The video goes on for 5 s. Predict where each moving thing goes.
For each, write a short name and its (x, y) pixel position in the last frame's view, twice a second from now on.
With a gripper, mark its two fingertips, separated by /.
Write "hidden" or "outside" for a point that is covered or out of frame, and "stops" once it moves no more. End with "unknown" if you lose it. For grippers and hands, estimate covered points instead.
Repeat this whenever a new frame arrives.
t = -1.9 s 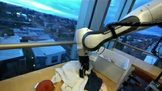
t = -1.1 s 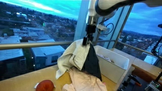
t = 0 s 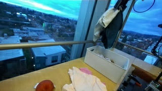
off-white garment: (105, 21) (107, 31) (108, 37) (107, 37) (109, 38) (111, 39) (107, 51) (106, 54) stops
black garment: (113, 31) (114, 41) (115, 47) (115, 48) (117, 49) (117, 50) (112, 59) (111, 61) stops
gripper: (116, 14)/(116, 14) (117, 28)/(117, 28) (115, 31)/(115, 31) (115, 30)/(115, 30) (120, 31)/(120, 31) (120, 33)/(120, 33) (117, 37)/(115, 37) (113, 37)/(109, 36) (102, 57)/(98, 61) (98, 72)/(95, 79) (96, 75)/(94, 83)

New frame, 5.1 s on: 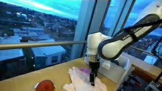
pale peach garment: (84, 83) (85, 82) (85, 82) (85, 77) (86, 63) (96, 42) (102, 34) (108, 31) (110, 32) (111, 43) (113, 47)
pink garment: (91, 77) (90, 77) (90, 77) (91, 76) (93, 69) (97, 52) (102, 46) (107, 43) (109, 44) (112, 52) (112, 55)
gripper: (96, 77)/(93, 85) (95, 78)/(93, 86) (94, 79)/(93, 83) (91, 76)/(90, 77) (91, 57)/(91, 57) (100, 37)/(99, 37) (108, 27)/(108, 26) (110, 26)/(110, 26) (112, 27)/(112, 27) (115, 39)/(114, 39) (116, 44)/(114, 44)

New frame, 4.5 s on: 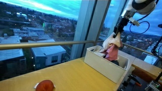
pale peach garment: (111, 42) (113, 47) (114, 51) (115, 56) stops
pink garment: (112, 52) (112, 55) (112, 58) (112, 59) stops
gripper: (114, 38)/(114, 38) (116, 44)/(114, 44) (115, 41)/(111, 41) (110, 38)/(106, 37) (103, 41)/(99, 40) (93, 51)/(88, 52) (85, 57)/(80, 62) (75, 60)/(69, 65) (65, 65)/(57, 70) (58, 84)/outside (57, 88)/outside

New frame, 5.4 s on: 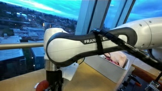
red plush vegetable with green leaves: (46, 88) (48, 87) (60, 77) (71, 61) (83, 46) (89, 42) (92, 45) (95, 49) (96, 50) stops
gripper: outside outside (63, 75)/(63, 75) (77, 51)/(76, 51) (85, 41)/(85, 41) (93, 35)/(92, 35) (101, 41)/(101, 41) (109, 48)/(107, 48) (118, 53)/(114, 54) (121, 51)/(118, 52) (115, 47)/(115, 47)

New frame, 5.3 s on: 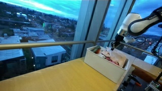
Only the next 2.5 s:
pale peach garment: (115, 56) (114, 59) (112, 60) (111, 59) stops
gripper: (112, 50)/(112, 50) (107, 58)/(107, 58) (99, 64)/(99, 64) (101, 56)/(101, 56) (107, 45)/(104, 46) (107, 47)/(103, 48)

